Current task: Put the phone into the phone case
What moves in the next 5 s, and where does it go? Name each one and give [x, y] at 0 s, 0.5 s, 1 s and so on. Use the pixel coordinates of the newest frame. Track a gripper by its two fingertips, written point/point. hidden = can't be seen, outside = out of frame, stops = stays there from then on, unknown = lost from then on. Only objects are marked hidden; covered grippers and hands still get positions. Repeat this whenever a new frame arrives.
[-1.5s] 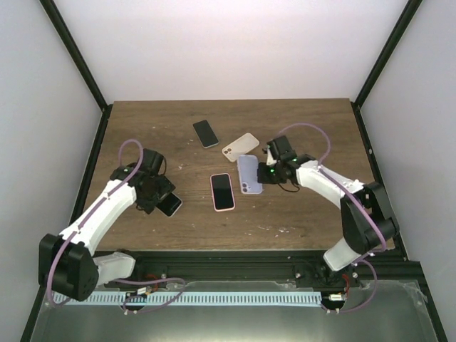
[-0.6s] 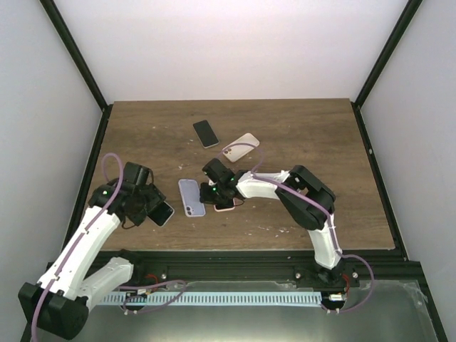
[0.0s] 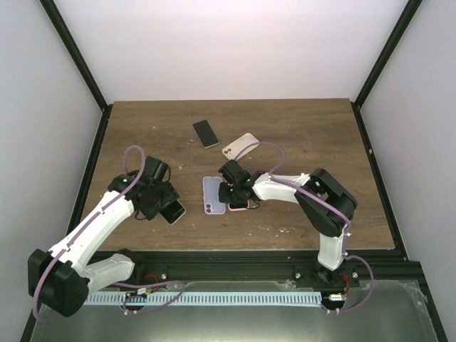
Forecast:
lavender phone case: [214, 195] [211, 198] [208, 200] stops
black phone with silver edge: [169, 207] [181, 204] [194, 200] [205, 197] [206, 201] stops
robot's left gripper: [158, 209]/[174, 196] [169, 206]/[187, 195] [186, 201]/[205, 196] [197, 196]/[216, 195] [199, 199]/[217, 200] [198, 200]/[217, 200] [197, 200]/[215, 201] [195, 200]/[216, 201] [197, 194]/[214, 194] [186, 192]/[199, 188] [187, 187]/[199, 183]
robot's right gripper: [223, 197]/[225, 197] [214, 204]/[218, 204] [224, 195]/[247, 197] [242, 186]/[264, 190] [244, 185]/[266, 189] [246, 185]/[268, 189] [246, 185]/[268, 189] [246, 186]/[269, 190] [241, 188]/[261, 192] [228, 200]/[238, 202] [212, 194]/[220, 195]

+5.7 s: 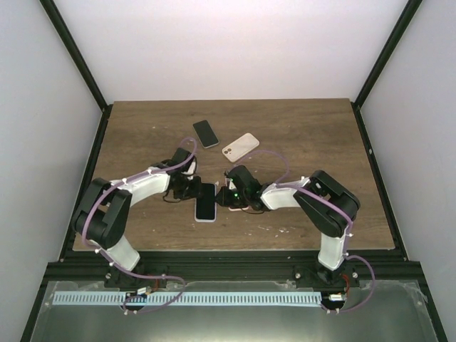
lavender phone case: [205, 202] [205, 202] [205, 202] [207, 203] [210, 203] [210, 203] [209, 203] [207, 202] [207, 198] [207, 188] [209, 183]
black phone with silver edge: [205, 202] [205, 202] [205, 202] [207, 202] [210, 202] [210, 202] [208, 202] [207, 202] [206, 198] [207, 187] [208, 183]
robot's left gripper: [198, 195]/[203, 194] [199, 195]/[203, 194] [194, 199]/[203, 197] [199, 207]/[204, 206] [196, 202]/[203, 199] [200, 203]/[203, 202] [199, 203]/[201, 203] [198, 205]/[201, 204] [197, 208]/[203, 205] [193, 186]/[204, 183] [201, 189]/[203, 186]
robot's right gripper: [215, 200]/[218, 200] [215, 200]/[218, 200] [216, 201]/[221, 201] [223, 200]/[228, 201] [218, 202]/[224, 203] [212, 200]/[220, 202] [210, 199]/[218, 202] [209, 199]/[214, 201] [211, 200]/[213, 201] [214, 187]/[215, 188] [218, 181]/[219, 181]

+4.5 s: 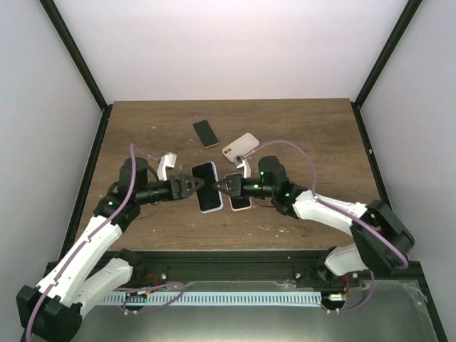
lavender phone case: [207, 187] [209, 182] [209, 183] [211, 184] [212, 184] [212, 186] [214, 191] [215, 196] [215, 199] [215, 201] [214, 206]
black phone with silver edge: [207, 187] [208, 182] [208, 183] [210, 184] [211, 184] [212, 186] [213, 191] [215, 196] [215, 199] [215, 201] [214, 206]
robot's left gripper: [193, 185]/[204, 182] [202, 188]/[203, 186] [202, 185]/[202, 184] [203, 186]/[203, 185] [203, 189]/[203, 189] [201, 187]/[203, 186] [203, 181]/[203, 181] [204, 183]/[205, 183] [203, 181]/[204, 181] [205, 180]/[205, 180] [205, 186]/[205, 186]
robot's right gripper: [214, 185]/[215, 186] [218, 181]/[218, 181] [219, 181]/[219, 181] [218, 184]/[218, 184] [218, 180]/[218, 180] [219, 186]/[219, 186] [220, 192]/[220, 191] [221, 194]/[221, 194] [222, 200]/[222, 199] [220, 193]/[220, 191] [219, 181]/[219, 180]

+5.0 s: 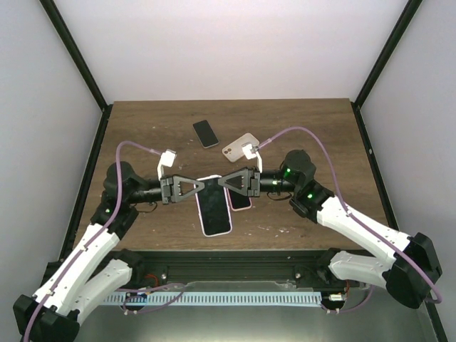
lavender phone case: [214, 206] [214, 204] [215, 205] [215, 208] [214, 212] [214, 214] [214, 215] [214, 213] [216, 205] [215, 212] [214, 212]
black phone with silver edge: [214, 206] [214, 204] [215, 205] [215, 208] [214, 212] [214, 214] [214, 215] [214, 213] [216, 205] [215, 212] [214, 212]
robot's left gripper: [205, 186]/[204, 186] [205, 183]/[205, 183] [206, 185]/[206, 185] [207, 186]/[207, 187] [207, 190]/[207, 190] [207, 192]/[207, 192] [207, 194]/[207, 194] [207, 191]/[207, 191] [206, 183]/[206, 183] [200, 173]/[203, 180] [207, 183]/[208, 184]
robot's right gripper: [219, 181]/[219, 180] [219, 179]/[220, 178] [220, 180]/[220, 180] [221, 183]/[221, 182] [222, 187]/[222, 186] [223, 188]/[223, 188] [225, 190]/[223, 191] [227, 188]/[223, 189] [218, 199]/[218, 199] [217, 207]/[217, 207] [214, 209]/[214, 209]

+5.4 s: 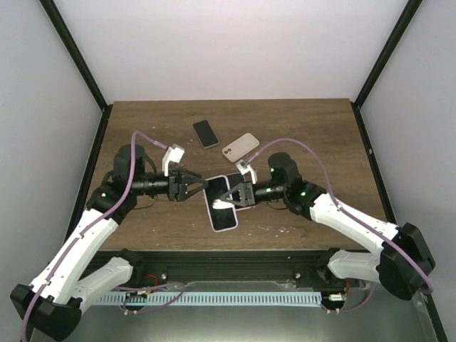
lavender phone case: [220, 204] [221, 182] [222, 174] [223, 171] [241, 173] [262, 181] [261, 189] [263, 190] stops
black phone with silver edge: [220, 204] [221, 182] [222, 174] [223, 171] [241, 173] [262, 181] [261, 189] [263, 190] stops
robot's left gripper: [202, 177]/[207, 184] [205, 191]/[208, 189] [211, 191]/[213, 189] [213, 188]/[213, 188] [202, 191]/[214, 189] [193, 192]/[209, 193] [191, 194]/[207, 195] [188, 194]/[205, 195] [178, 191]/[199, 190] [172, 192]/[194, 191] [172, 192]/[193, 191]
robot's right gripper: [222, 198]/[222, 198] [225, 175]/[225, 175] [225, 168]/[225, 168] [226, 166]/[227, 167] [238, 169]/[239, 169] [264, 178]/[266, 179] [262, 185]/[263, 185] [263, 184]/[271, 186] [263, 167]/[277, 174] [264, 157]/[275, 167] [264, 151]/[272, 160]

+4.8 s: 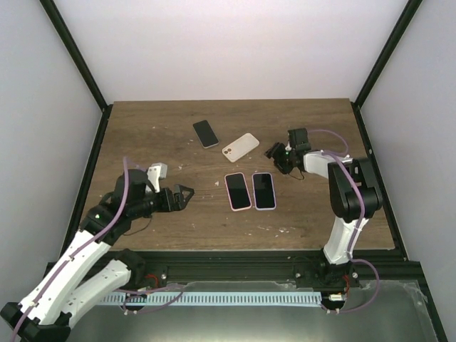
beige phone case: [241, 148] [241, 148] [241, 148] [239, 147] [230, 152] [213, 181] [208, 196] stops
robot's left gripper: [173, 192]/[193, 191] [172, 192]/[192, 192] [171, 194]/[190, 193] [169, 196]/[188, 194] [164, 197]/[184, 195] [162, 197]/[181, 193] [164, 195]/[183, 190] [165, 189]/[186, 183] [180, 156]/[204, 149] [190, 136]/[212, 130] [197, 136]/[218, 129]
robot's right gripper: [266, 153]/[275, 164] [256, 147]/[262, 154] [248, 145]/[254, 152] [250, 150]/[251, 150] [240, 147]/[240, 147] [219, 180]/[219, 180] [215, 192]/[218, 193] [211, 185]/[231, 186] [236, 180]/[260, 180] [254, 181]/[278, 181] [256, 180]/[281, 179]

